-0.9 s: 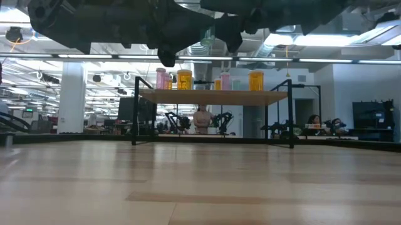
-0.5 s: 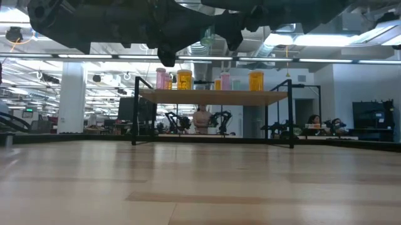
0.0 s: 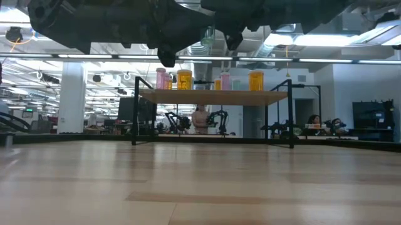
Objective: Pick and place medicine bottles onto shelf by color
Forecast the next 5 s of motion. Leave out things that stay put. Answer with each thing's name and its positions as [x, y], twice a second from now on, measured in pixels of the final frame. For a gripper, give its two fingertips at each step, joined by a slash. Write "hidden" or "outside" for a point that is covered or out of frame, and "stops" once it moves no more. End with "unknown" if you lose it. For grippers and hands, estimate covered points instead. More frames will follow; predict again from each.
translucent green medicine bottle: [208, 32] [208, 32] [209, 36] [211, 41] [210, 51] [203, 67] [202, 77] [204, 79] stops
robot's left gripper: [213, 30]/[212, 23] [213, 29]/[213, 17] [205, 51]/[208, 37] [193, 48]/[198, 32] [191, 50]/[197, 36] stops
robot's right gripper: [201, 7]/[197, 19] [201, 8]/[198, 19] [201, 10]/[199, 20] [205, 32]/[206, 37] [204, 41]/[206, 45] [194, 66]/[197, 69] [195, 67]/[198, 70] [197, 73]/[200, 76] [197, 73]/[200, 76] [197, 73]/[201, 77] [201, 55]/[205, 60]

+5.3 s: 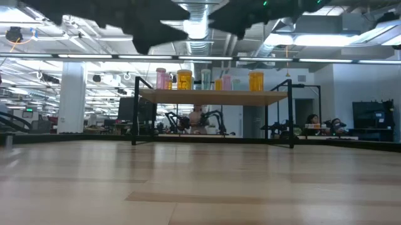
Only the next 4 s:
robot's left gripper: [189, 37]/[191, 20] outside outside [97, 37]/[93, 33] [89, 37]/[89, 37] [95, 43]/[95, 43] stops
robot's right gripper: [206, 23]/[207, 31] outside/[251, 5] [298, 12]/[293, 18] [311, 44]/[306, 50] [311, 55]/[310, 56] [310, 67]/[309, 68] stops

